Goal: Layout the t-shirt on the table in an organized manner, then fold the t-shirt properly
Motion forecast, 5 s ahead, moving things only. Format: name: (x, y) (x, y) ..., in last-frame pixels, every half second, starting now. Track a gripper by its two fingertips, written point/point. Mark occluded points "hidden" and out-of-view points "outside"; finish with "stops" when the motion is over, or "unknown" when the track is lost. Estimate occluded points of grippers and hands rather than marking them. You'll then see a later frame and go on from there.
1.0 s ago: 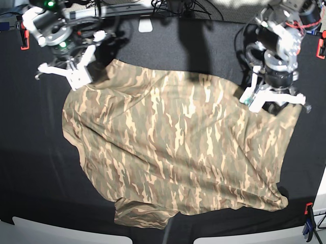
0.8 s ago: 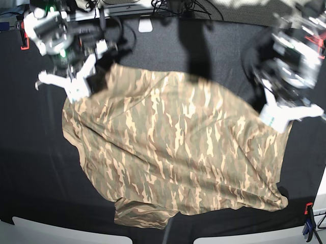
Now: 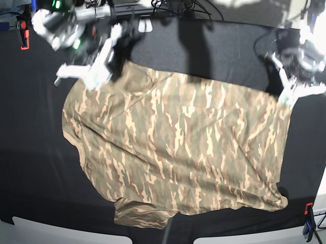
camouflage t-shirt: (178, 141) (181, 135) (183, 128) (185, 121) (186, 114) (187, 111) (187, 108) (187, 107) (187, 113) (187, 129) (187, 133)
robot's left gripper: (283, 98)/(283, 97) (285, 80)/(285, 80) (289, 61)/(289, 61) (297, 50)/(296, 49) (299, 39)/(299, 39) (302, 31)/(302, 31) (304, 28)/(304, 28) (305, 30)/(304, 30) (300, 71)/(300, 71) (300, 101)/(300, 101) (291, 112)/(291, 112)
robot's right gripper: (118, 80)/(118, 80) (89, 46)/(89, 47) (99, 24)/(99, 24) (101, 8)/(101, 8) outside outside outside outside (94, 62)/(94, 63) (88, 102)/(87, 103) (119, 122)/(119, 123)

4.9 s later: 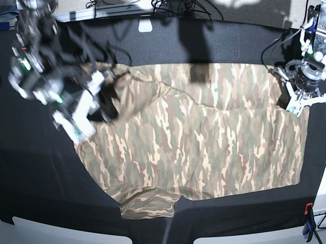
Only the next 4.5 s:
camouflage t-shirt: (187, 133) (187, 135) (187, 138) (187, 139) stops
robot's left gripper: (292, 110)/(292, 109) (291, 114)/(291, 113) (293, 128)/(293, 128) (291, 129)/(291, 129) (286, 132)/(286, 132) (301, 144)/(291, 141) (304, 136)/(296, 134) (300, 129)/(292, 128) (298, 139)/(289, 137) (298, 137)/(289, 136)
robot's right gripper: (116, 116)/(116, 116) (119, 152)/(119, 152) (117, 157)/(117, 157) (128, 162)/(127, 162) (135, 171)/(134, 172) (123, 182)/(109, 187) (142, 179)/(129, 184) (149, 148)/(137, 155) (140, 123)/(136, 137) (149, 136)/(148, 149)

